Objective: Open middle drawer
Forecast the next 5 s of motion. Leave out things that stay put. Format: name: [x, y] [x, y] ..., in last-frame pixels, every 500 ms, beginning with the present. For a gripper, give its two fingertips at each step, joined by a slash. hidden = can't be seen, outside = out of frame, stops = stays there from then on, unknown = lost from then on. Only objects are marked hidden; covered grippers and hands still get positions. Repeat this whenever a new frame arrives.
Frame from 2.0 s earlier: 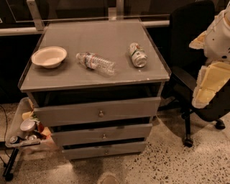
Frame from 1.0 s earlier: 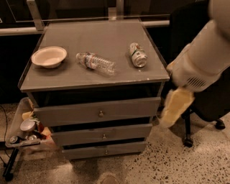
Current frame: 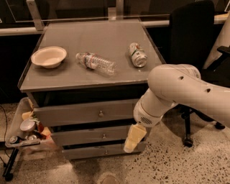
robot gripper: [128, 150]/[136, 110] [123, 156]/[131, 116] [117, 160]/[125, 122] [111, 162]/[118, 127] [105, 165]/[111, 132] [108, 162]/[113, 131] [111, 158]/[115, 130] [112, 154]/[116, 128] [113, 152]/[117, 127] [113, 148]/[117, 128] [115, 142]/[117, 131]

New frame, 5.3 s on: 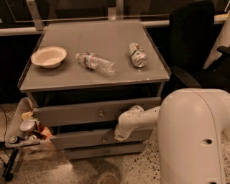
gray wooden drawer: [102, 133] [102, 133] [102, 135] [102, 136] [102, 137] [102, 138] [102, 140] [102, 142] [102, 143] [102, 145] [102, 146]
robot gripper: [117, 138]/[118, 132] [117, 139]/[118, 133] [118, 140]/[118, 134] [118, 141]/[119, 135] [118, 143]/[119, 137] [118, 144]/[119, 138] [119, 148]/[120, 142] [120, 150]/[120, 144] [121, 153]/[122, 146] [122, 157]/[123, 150] [123, 158]/[124, 151]

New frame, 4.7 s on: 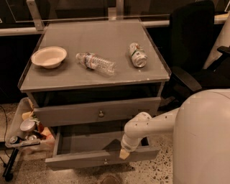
robot gripper: [123, 158]/[124, 151] [123, 159]/[124, 152] [124, 162]/[124, 155] [124, 164]/[125, 156] [124, 165]/[125, 158] stops

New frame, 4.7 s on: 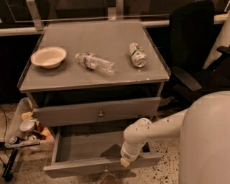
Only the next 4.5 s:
robot gripper: [124, 165]/[125, 158] [124, 166]/[125, 158] [124, 166]/[125, 158] [124, 166]/[124, 158] [124, 166]/[124, 158] [117, 177]/[124, 150] [115, 183]/[124, 147] stops

